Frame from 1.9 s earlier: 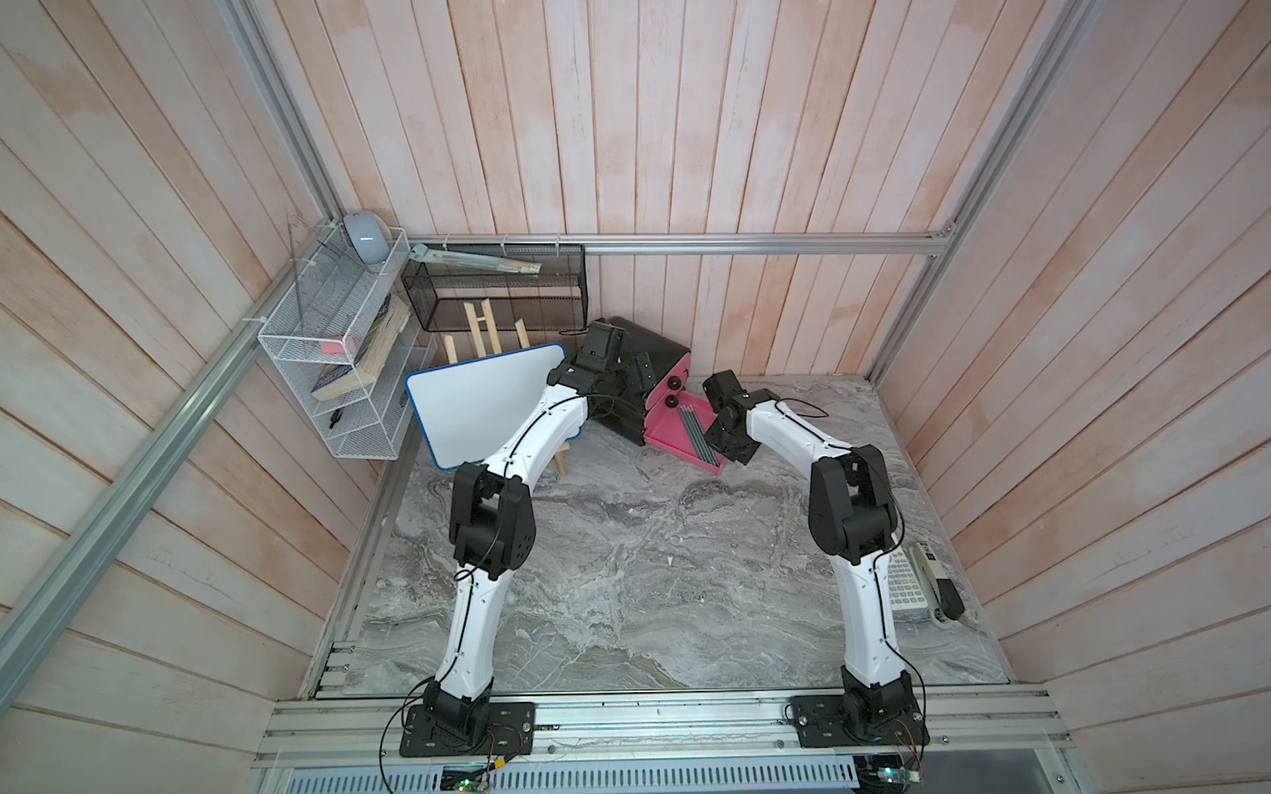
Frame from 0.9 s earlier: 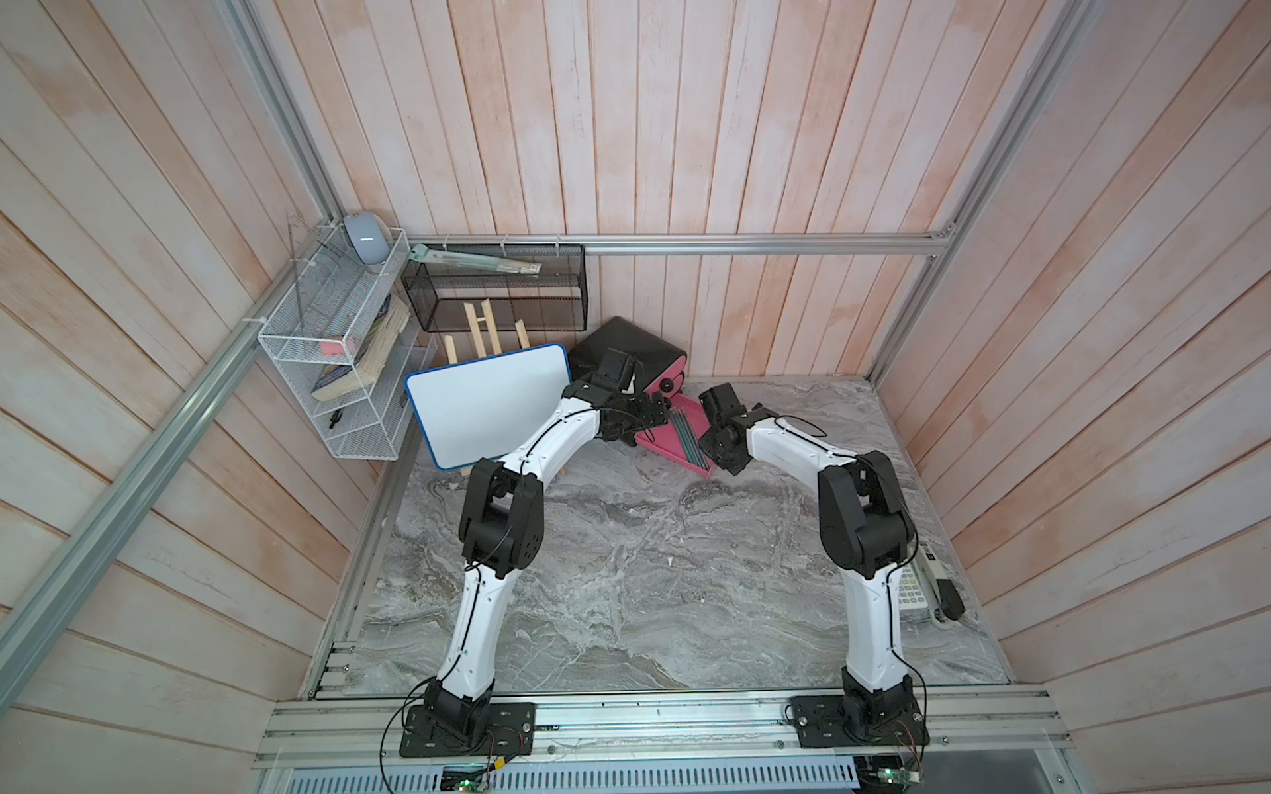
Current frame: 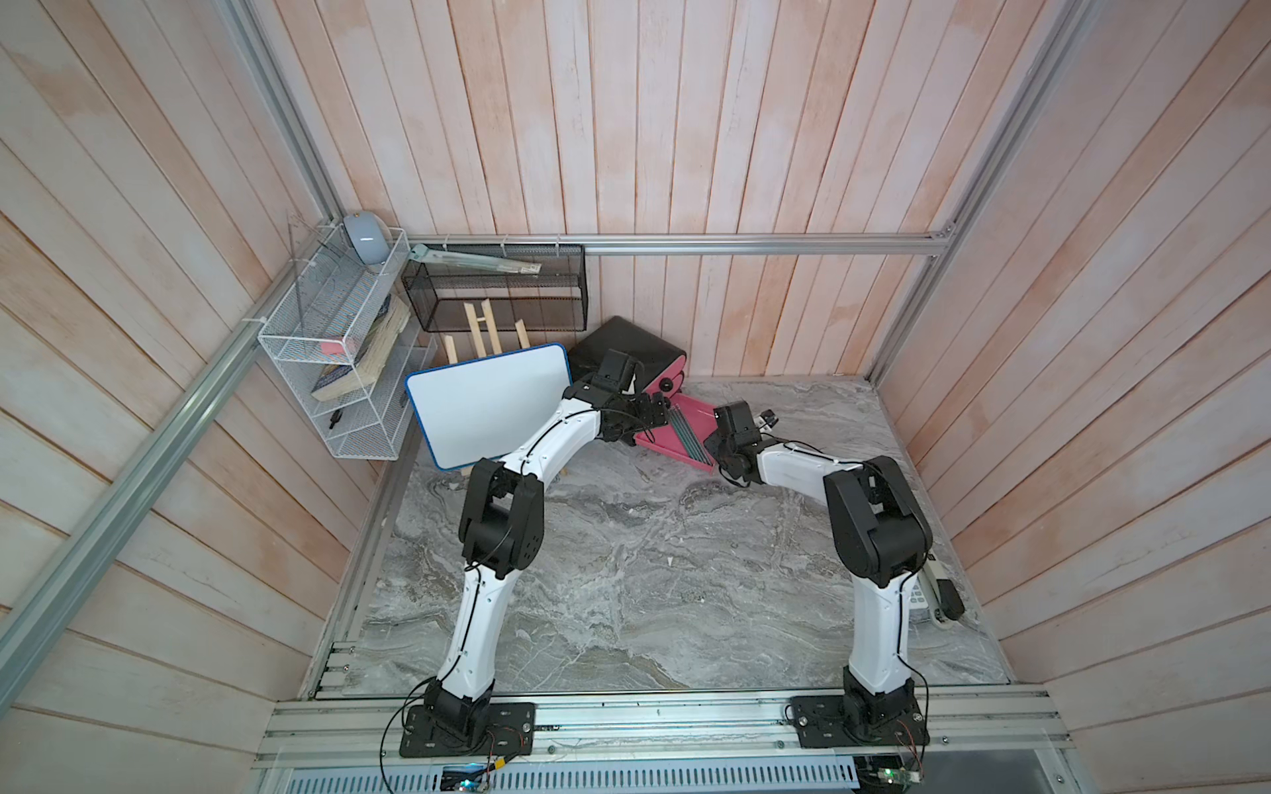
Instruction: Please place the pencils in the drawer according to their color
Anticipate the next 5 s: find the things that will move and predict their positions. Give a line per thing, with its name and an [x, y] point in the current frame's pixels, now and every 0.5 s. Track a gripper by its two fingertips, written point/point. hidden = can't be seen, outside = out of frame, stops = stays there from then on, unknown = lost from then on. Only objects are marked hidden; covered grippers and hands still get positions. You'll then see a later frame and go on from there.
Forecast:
robot's left gripper: [630, 429]/[670, 417] [632, 429]/[672, 417] [637, 429]/[676, 417] [637, 429]/[676, 418] [637, 429]/[677, 418] [638, 429]/[677, 418] [638, 430]/[677, 419] [647, 433]/[687, 423] [647, 444]/[686, 433] [646, 406]/[688, 395] [586, 385]/[627, 367]
robot's right gripper: [716, 443]/[719, 446] [721, 442]/[724, 447] [724, 447]/[727, 453] [722, 438]/[725, 444] [722, 432]/[725, 438] [725, 448]/[727, 454] [721, 442]/[723, 449] [701, 445]/[703, 451] [704, 397]/[703, 398] [735, 391]/[737, 410] [727, 340]/[734, 362]

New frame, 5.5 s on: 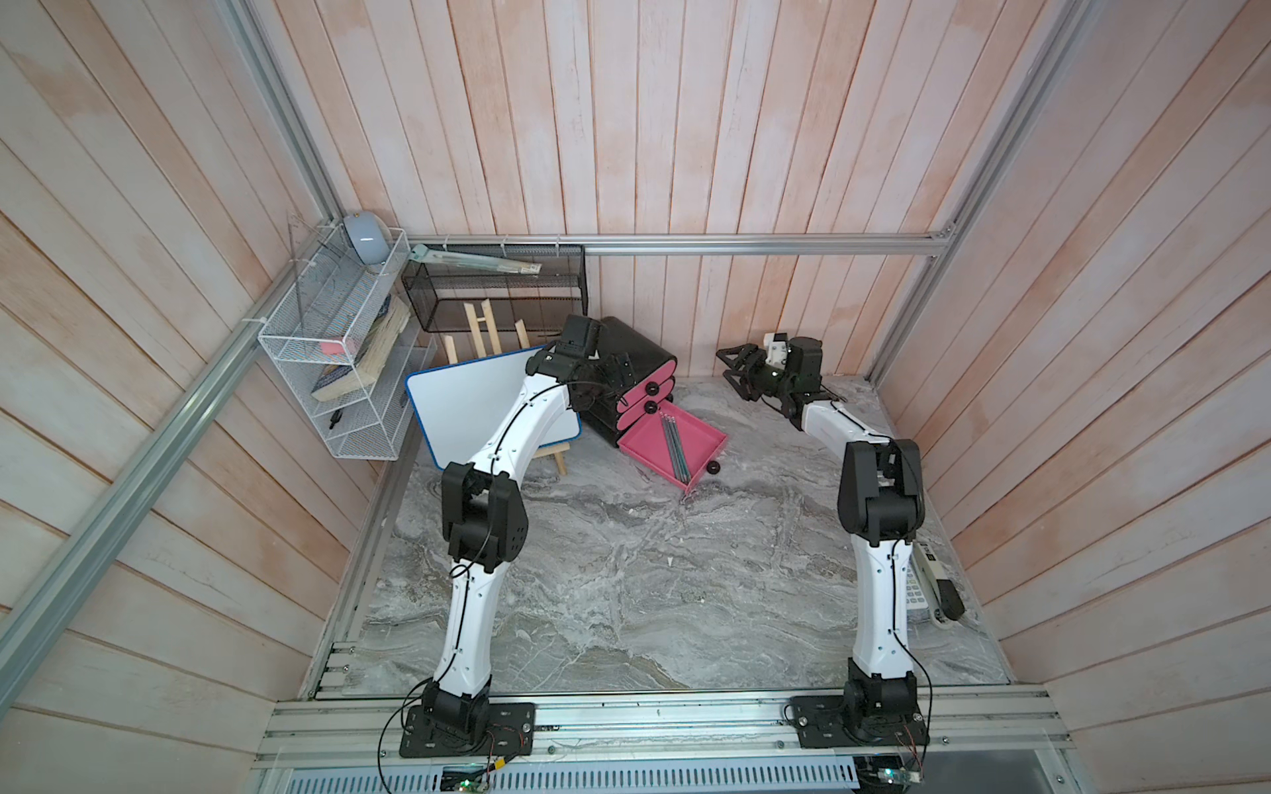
pink drawer with green pencils: [671, 445] [704, 434] [711, 431] [711, 431] [711, 431] [711, 437] [711, 445] [711, 445] [709, 443] [726, 435] [738, 435]
robot's left gripper: [596, 394]/[636, 376] [637, 411]/[675, 396] [620, 402]/[659, 385] [609, 382]/[649, 366] [611, 392]/[650, 377] [619, 398]/[658, 384] [622, 402]/[661, 389] stops
robot's right gripper: [717, 352]/[723, 372] [728, 325]/[733, 344] [730, 364]/[734, 384] [737, 357]/[746, 376] [721, 408]/[730, 422] [704, 457]/[715, 470] [731, 427]/[744, 443] [750, 417]/[770, 431] [745, 435]/[756, 441] [760, 440]/[762, 441] [778, 442]/[781, 443]

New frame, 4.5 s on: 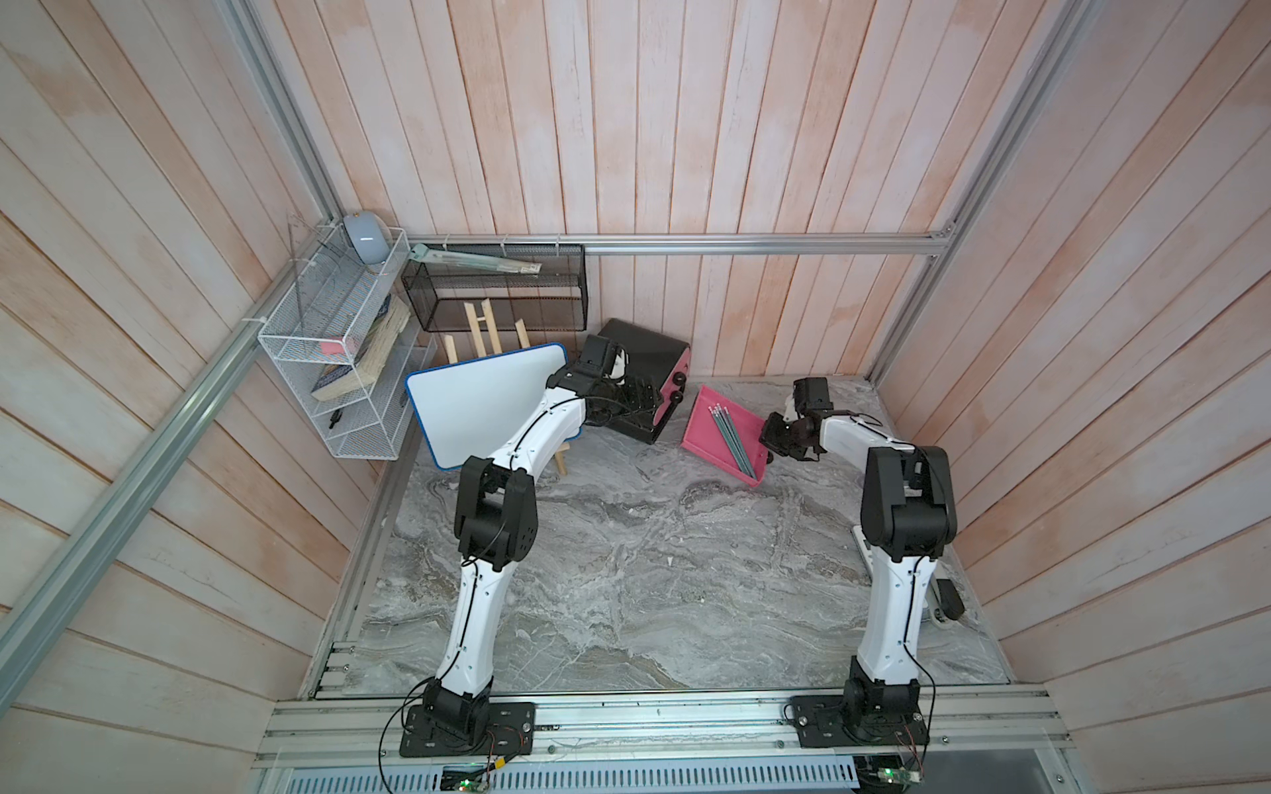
pink drawer with green pencils: [727, 435] [739, 435] [745, 422] [734, 418] [721, 425] [713, 421] [707, 424] stops
robot's left gripper: [625, 411]/[663, 399] [627, 410]/[664, 398] [636, 411]/[673, 399] [648, 414]/[685, 403] [615, 389]/[655, 375] [600, 370]/[640, 356] [603, 374]/[642, 360] [608, 374]/[646, 360] [613, 376]/[650, 362] [617, 384]/[653, 371] [618, 397]/[654, 384]
robot's right gripper: [762, 441]/[764, 442] [779, 441]/[782, 442] [793, 419]/[795, 420] [778, 425]/[780, 426] [765, 427]/[767, 428] [758, 421]/[760, 422] [754, 428]/[756, 428] [753, 433]/[755, 434] [755, 425]/[757, 426] [749, 421]/[752, 422] [742, 419]/[744, 419]

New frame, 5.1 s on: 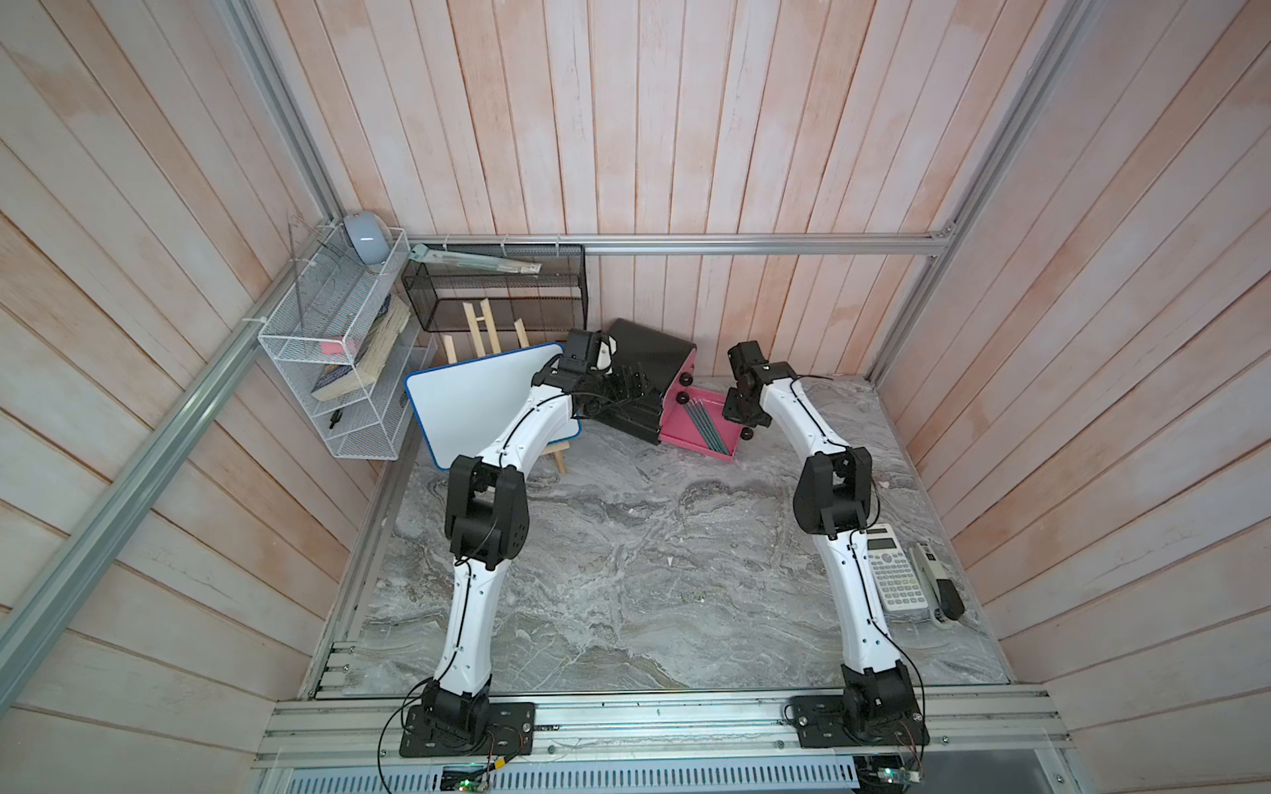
pink drawer with green pencils: [699, 421] [683, 419] [675, 419] [677, 417] [658, 408] [638, 405] stops
robot's left gripper: [618, 397]/[654, 384] [619, 398]/[655, 385] [623, 401]/[659, 389] [624, 402]/[659, 390] [624, 409]/[659, 398] [623, 419]/[659, 408] [624, 406]/[660, 396] [573, 414]/[622, 415] [471, 464]/[523, 458] [457, 488]/[508, 481] [458, 486]/[507, 480]
robot's right gripper: [740, 418]/[742, 419] [727, 419]/[733, 422] [719, 409]/[737, 424] [719, 458]/[720, 459] [697, 421]/[698, 421] [669, 413]/[669, 414] [716, 406]/[718, 425] [815, 396]/[845, 423] [829, 467]/[876, 485] [819, 478]/[867, 488] [815, 479]/[864, 486]

